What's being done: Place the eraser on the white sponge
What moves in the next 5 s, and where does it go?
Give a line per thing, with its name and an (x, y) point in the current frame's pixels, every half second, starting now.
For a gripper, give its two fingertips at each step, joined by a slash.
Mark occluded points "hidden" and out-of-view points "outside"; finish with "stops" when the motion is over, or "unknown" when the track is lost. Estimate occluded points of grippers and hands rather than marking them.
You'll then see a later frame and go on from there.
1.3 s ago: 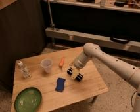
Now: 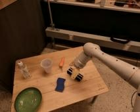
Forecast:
robot's right gripper: (70, 78)/(68, 66) (70, 78)/(69, 66) (67, 77)/(69, 62) (73, 74)/(77, 61) (75, 74)/(80, 62) (73, 78)/(78, 66) (76, 71)/(81, 60) (76, 69)/(81, 59) (73, 72)/(77, 61) (70, 75)/(75, 65) (71, 77)/(76, 67)

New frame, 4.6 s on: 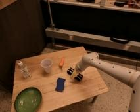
black eraser with white stripes: (75, 75) (75, 75) (75, 75) (74, 73) (72, 70) (68, 74) (65, 77) (62, 80) (60, 82) stops
robot's right gripper: (70, 76)/(75, 66) (72, 77)/(77, 67) (72, 77)/(77, 68) (74, 74)/(75, 71) (71, 69)/(71, 68) (67, 72)/(67, 71) (64, 76)/(65, 76) (62, 78)/(62, 78) (60, 84)/(59, 78) (60, 87)/(59, 75) (60, 86)/(59, 74)

